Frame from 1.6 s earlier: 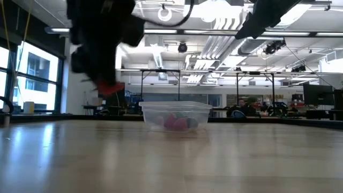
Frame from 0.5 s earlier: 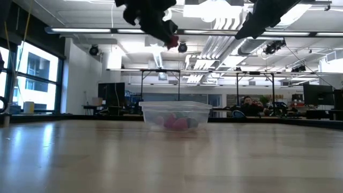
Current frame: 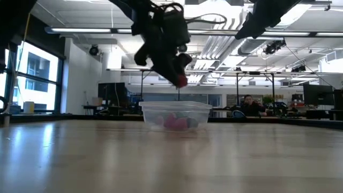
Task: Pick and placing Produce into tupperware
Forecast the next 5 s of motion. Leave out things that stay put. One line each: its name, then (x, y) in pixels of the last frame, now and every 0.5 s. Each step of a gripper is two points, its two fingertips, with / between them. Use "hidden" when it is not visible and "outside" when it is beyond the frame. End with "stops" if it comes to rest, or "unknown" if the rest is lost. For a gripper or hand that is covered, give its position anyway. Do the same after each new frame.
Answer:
clear plastic container: (175, 116) (172, 116) (169, 116) (167, 116) (167, 116) stops
red strawberry: (181, 81) (175, 95) (169, 108) (165, 116) (163, 116) (169, 110) (169, 110) (167, 118) stops
robot's left gripper: (185, 84)/(178, 84) (190, 103)/(184, 104) (186, 106)/(178, 107) (167, 113)/(157, 114) (167, 113)/(155, 113) (177, 106)/(167, 108) (171, 113)/(161, 114) (169, 120)/(159, 121) (169, 120)/(159, 121) (171, 120)/(159, 121) (174, 119)/(161, 121)

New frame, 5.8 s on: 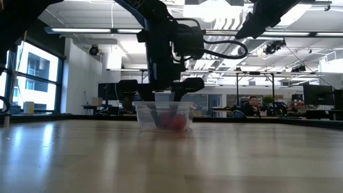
clear plastic container: (165, 116) (165, 116) (164, 116) (160, 116) (158, 116) (158, 116) (158, 116) (158, 116) (159, 116) stops
red strawberry: (166, 120) (166, 120) (165, 121) (160, 121) (157, 121) (157, 121) (157, 121) (157, 121) (159, 121) (162, 121) (162, 121)
crimson round produce: (178, 122) (178, 122) (177, 122) (172, 122) (169, 122) (169, 122) (169, 122) (169, 122) (173, 123) (177, 124) (177, 124)
robot's left gripper: (171, 124)/(158, 126) (171, 124)/(158, 126) (170, 125)/(157, 126) (171, 125)/(153, 126) (176, 99)/(161, 100) (157, 98)/(149, 97) (154, 100)/(150, 99) (154, 110)/(150, 110) (158, 113)/(154, 112) (157, 113)/(152, 113) (164, 110)/(157, 111)

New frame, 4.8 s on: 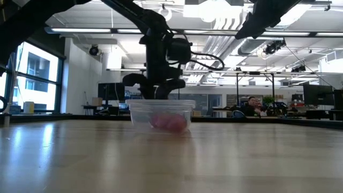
small pink round produce: hidden hidden hidden hidden hidden hidden hidden (159, 93) (158, 70) (160, 53) (163, 67)
robot's left gripper: (160, 111)/(152, 112) (164, 111)/(157, 111) (164, 116)/(156, 116) (165, 118)/(157, 118) (167, 118)/(159, 119) (169, 119)/(161, 120) (167, 119)/(160, 120) (161, 106)/(154, 107) (161, 69)/(155, 69) (167, 45)/(158, 44) (169, 69)/(157, 69)

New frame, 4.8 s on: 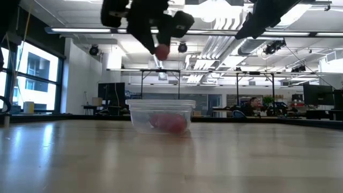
small pink round produce: (162, 52) (163, 91) (159, 113) (156, 119) (156, 121) (154, 122) (152, 122) (150, 123) (146, 123) stops
crimson round produce: (177, 124) (177, 124) (177, 124) (177, 124) (177, 124) (175, 124) (174, 124) (172, 124) (166, 124) stops
robot's left gripper: (167, 53)/(155, 52) (168, 90)/(156, 89) (159, 111)/(147, 110) (160, 119)/(147, 118) (160, 122)/(147, 121) (160, 124)/(147, 124) (158, 124)/(145, 124) (155, 124)/(142, 124) (157, 123)/(135, 122) (156, 88)/(143, 85) (164, 40)/(160, 38)

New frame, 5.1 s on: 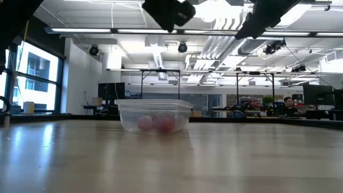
robot's left gripper: (168, 32)/(164, 30) (169, 11)/(167, 10) (151, 10)/(149, 9) (140, 14)/(139, 14) (132, 13)/(131, 13) outside (135, 5)/(135, 3) outside outside outside outside
robot's right gripper: (235, 44)/(234, 46) (235, 44)/(234, 46) (235, 44)/(234, 46) (235, 44)/(234, 46) (235, 44)/(234, 46) (235, 44)/(234, 45) (232, 40)/(232, 42) outside outside outside outside

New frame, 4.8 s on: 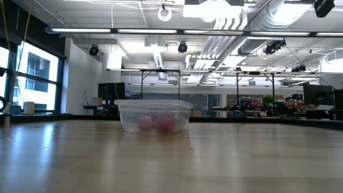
robot's left gripper: outside outside outside (88, 11)/(87, 10) (90, 19)/(90, 18) (94, 38)/(94, 37) (95, 53)/(94, 53) stops
robot's right gripper: outside outside outside (279, 1)/(279, 1) (277, 7)/(277, 7) (270, 36)/(270, 36) (271, 63)/(271, 63) stops

